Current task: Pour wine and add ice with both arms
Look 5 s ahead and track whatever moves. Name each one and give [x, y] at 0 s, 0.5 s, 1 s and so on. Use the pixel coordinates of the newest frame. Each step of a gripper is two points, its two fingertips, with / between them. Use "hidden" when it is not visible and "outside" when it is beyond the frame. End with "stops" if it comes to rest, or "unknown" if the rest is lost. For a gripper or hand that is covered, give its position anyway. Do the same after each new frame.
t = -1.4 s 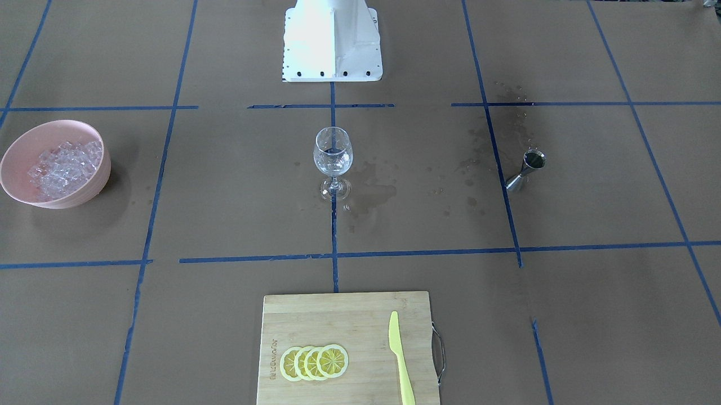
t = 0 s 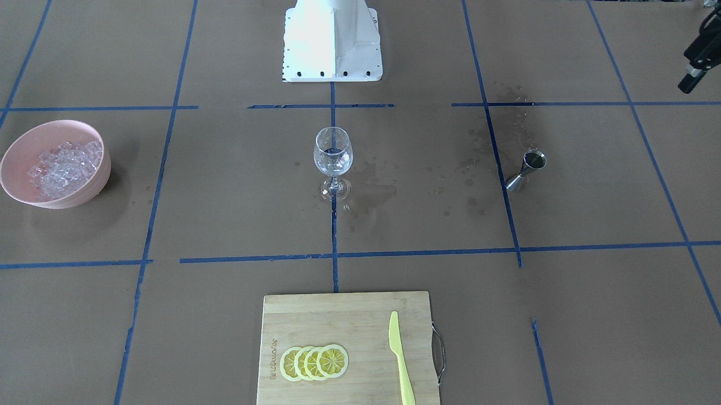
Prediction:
robot's left gripper: outside/[687, 91] [634, 98]/[590, 93] [568, 106]/[530, 107] [536, 105]/[500, 107] [543, 118]/[508, 123] [544, 135]/[509, 141] [536, 153]/[502, 160] [534, 161]/[500, 168] [538, 165]/[505, 172] [537, 170]/[505, 178] [538, 175]/[507, 183]
robot's right gripper: outside outside outside outside outside outside outside [1, 146]/outside stops

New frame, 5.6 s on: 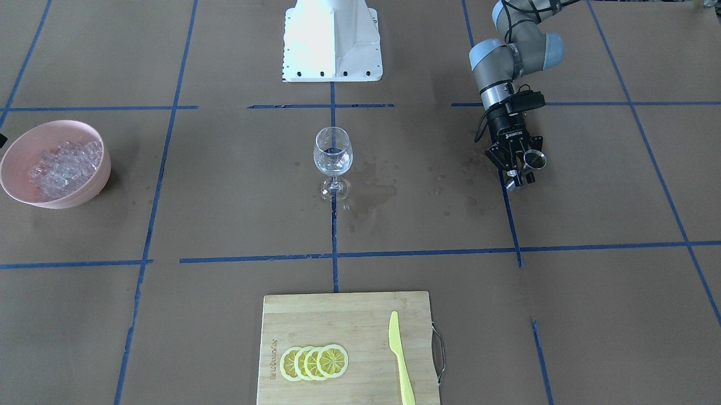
steel jigger: [526, 169] [534, 166] [539, 158] [527, 152] [511, 147] [477, 138] [431, 127] [404, 122] [376, 117] [369, 118] [368, 120]
robot's left gripper: [535, 182]/[518, 186] [537, 183]/[529, 184] [544, 177]/[536, 179] [543, 167]/[534, 169] [527, 168]/[516, 170] [478, 163]/[467, 163] [437, 152]/[425, 152] [414, 142]/[402, 141] [381, 139]/[370, 138] [373, 140]/[363, 139] [377, 140]/[369, 141]
robot's right gripper: [4, 144]/outside [4, 143]/outside [27, 143]/outside [40, 142]/outside [40, 138]/outside [44, 138]/outside [49, 140]/[4, 138] [53, 144]/[8, 142] [63, 148]/[20, 146] [73, 149]/[31, 148] [74, 149]/[32, 148]

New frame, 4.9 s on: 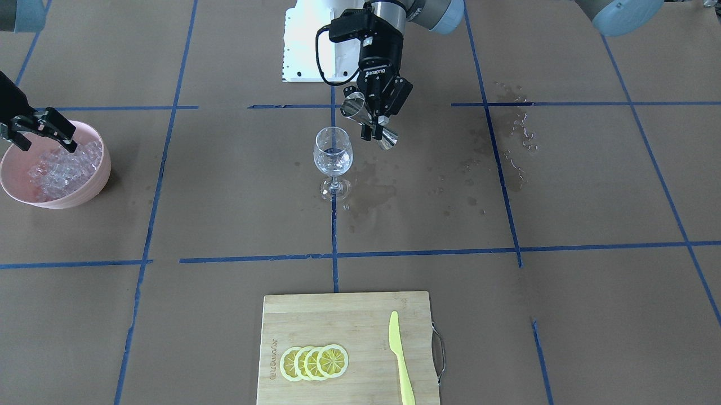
steel jigger: [367, 119] [370, 122] [372, 124] [374, 126] [375, 128] [376, 129] [375, 127] [379, 125] [402, 121] [426, 117] [464, 116]
robot's left gripper: [376, 140]/[367, 141] [379, 141]/[372, 143] [381, 142]/[374, 144] [383, 142]/[377, 144] [384, 143]/[380, 146] [383, 145]/[380, 148] [383, 144]/[379, 146] [382, 141]/[376, 144] [397, 140]/[390, 142] [437, 135]/[428, 138] [476, 135]/[466, 138]
robot's right gripper: [74, 149]/[32, 148] [74, 149]/[32, 148] [74, 149]/[32, 148] [74, 149]/[32, 148] [74, 149]/[32, 147] [74, 149]/[32, 148] [75, 149]/[32, 147] [75, 148]/[32, 147] [77, 152]/[34, 151] [73, 163]/[28, 161] [73, 165]/[29, 163]

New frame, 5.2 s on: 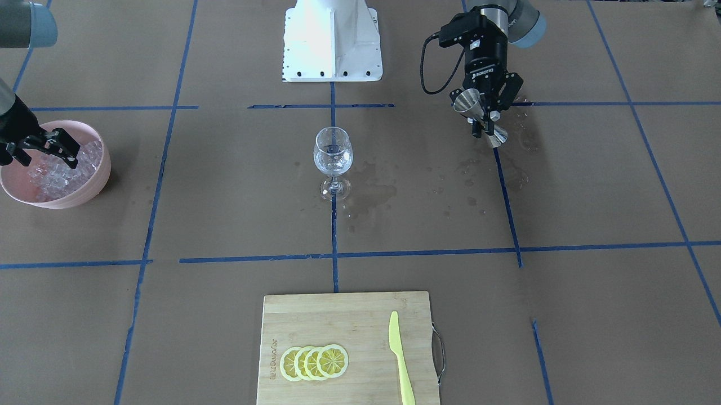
steel jigger: [478, 116] [495, 114] [511, 113] [519, 117] [528, 121] [534, 129] [539, 140] [538, 144] [535, 146] [532, 148] [529, 151]
clear ice cube: [59, 173] [59, 173] [58, 173] [55, 166] [51, 160] [45, 149] [38, 135] [44, 129] [56, 125] [72, 122] [92, 119]
robot's left gripper: [489, 135]/[479, 137] [510, 133]/[499, 134] [521, 131]/[510, 133] [525, 131]/[514, 133] [534, 137]/[522, 138] [531, 150]/[521, 150] [536, 158]/[527, 157] [545, 165]/[536, 165] [540, 165]/[531, 165] [526, 166]/[518, 165] [526, 169]/[517, 168]
robot's right gripper: [75, 165]/[32, 163] [78, 168]/[41, 166] [79, 172]/[51, 171] [69, 171]/[57, 171] [64, 162]/[52, 162] [55, 148]/[43, 149] [49, 135]/[37, 136] [56, 128]/[44, 130] [67, 126]/[56, 128] [90, 124]/[80, 128] [115, 120]/[104, 124]

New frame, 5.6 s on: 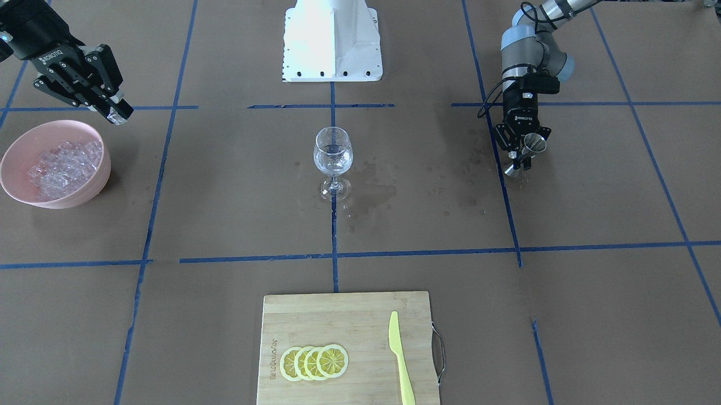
clear ice cube: [116, 116] [130, 113] [146, 110] [178, 111] [188, 110] [202, 110] [235, 118] [273, 123] [310, 124] [320, 127] [327, 135]
robot's left gripper: [526, 170]/[518, 169] [529, 170]/[518, 169] [534, 169]/[515, 168] [540, 163]/[503, 160] [545, 155]/[509, 150] [545, 142]/[509, 134] [545, 122]/[511, 111] [548, 107]/[515, 93] [551, 96]/[517, 83] [551, 89]/[517, 76] [545, 85]/[510, 72]
robot's right gripper: [130, 116]/[119, 120] [140, 115]/[130, 119] [160, 111]/[149, 116] [190, 112]/[180, 117] [200, 111]/[189, 116] [212, 111]/[201, 116] [241, 117]/[230, 123] [287, 124]/[277, 130] [322, 125]/[311, 130] [335, 126]/[324, 131] [340, 125]/[320, 134]

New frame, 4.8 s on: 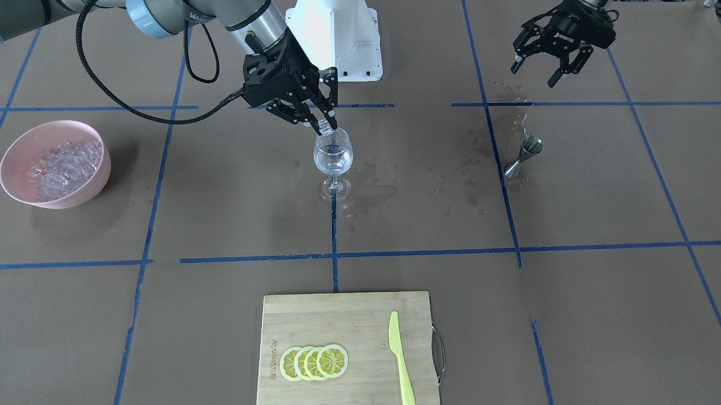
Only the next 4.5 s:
clear ice cube: [326, 128] [329, 143] [333, 158] stops
robot's left gripper: [548, 86]/[514, 73] [543, 82]/[508, 70] [542, 83]/[506, 70] [577, 110]/[533, 97] [629, 144]/[575, 131] outside/[671, 153] outside outside outside outside
robot's right gripper: [335, 127]/[324, 132] [349, 117]/[310, 133] [338, 122]/[295, 137] [289, 145]/[242, 156] [206, 171]/[155, 184] [89, 205]/[31, 219] outside outside outside outside

